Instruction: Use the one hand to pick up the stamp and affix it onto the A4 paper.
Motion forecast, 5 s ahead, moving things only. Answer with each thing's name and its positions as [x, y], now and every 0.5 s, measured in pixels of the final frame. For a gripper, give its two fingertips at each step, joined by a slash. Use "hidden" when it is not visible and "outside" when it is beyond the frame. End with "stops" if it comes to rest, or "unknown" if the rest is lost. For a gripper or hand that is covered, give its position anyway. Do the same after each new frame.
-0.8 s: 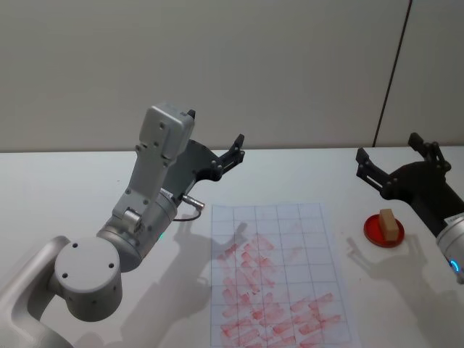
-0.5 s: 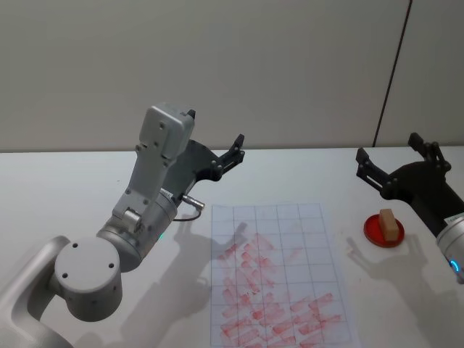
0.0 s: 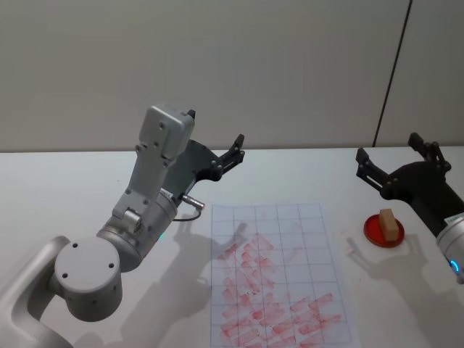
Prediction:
wooden stamp: [389, 225] [389, 225] [389, 225] [389, 225] [389, 225] [389, 225] [387, 226] [386, 227] [387, 221] [378, 198] [350, 198]
robot's right gripper: [360, 156]/[409, 140] [360, 155]/[410, 140] [368, 162]/[417, 149] [369, 188]/[417, 179] [364, 216]/[411, 208] [368, 225]/[399, 220] [376, 227]/[387, 225] [378, 230]/[388, 229] [381, 226]/[391, 226] [372, 194]/[383, 192] [339, 202]/[349, 199]

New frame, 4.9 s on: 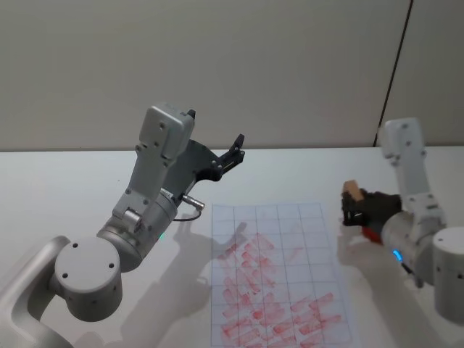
wooden stamp: [354, 196] [335, 204] [317, 211] [302, 217] [303, 215] [307, 199] [329, 169] [359, 177] [378, 202] [380, 216] [381, 221]
gridded A4 paper: [276, 276] [274, 276] [272, 276] [270, 275] [269, 273] stops
robot's right gripper: [346, 198]/[357, 195] [315, 214]/[324, 211] [299, 218]/[307, 215] [296, 226]/[305, 223] [297, 228]/[305, 225] [299, 204]/[308, 201] [321, 166]/[331, 164] [353, 182]/[364, 180] [372, 208]/[383, 206] [367, 221]/[388, 217] [359, 206]/[400, 197]

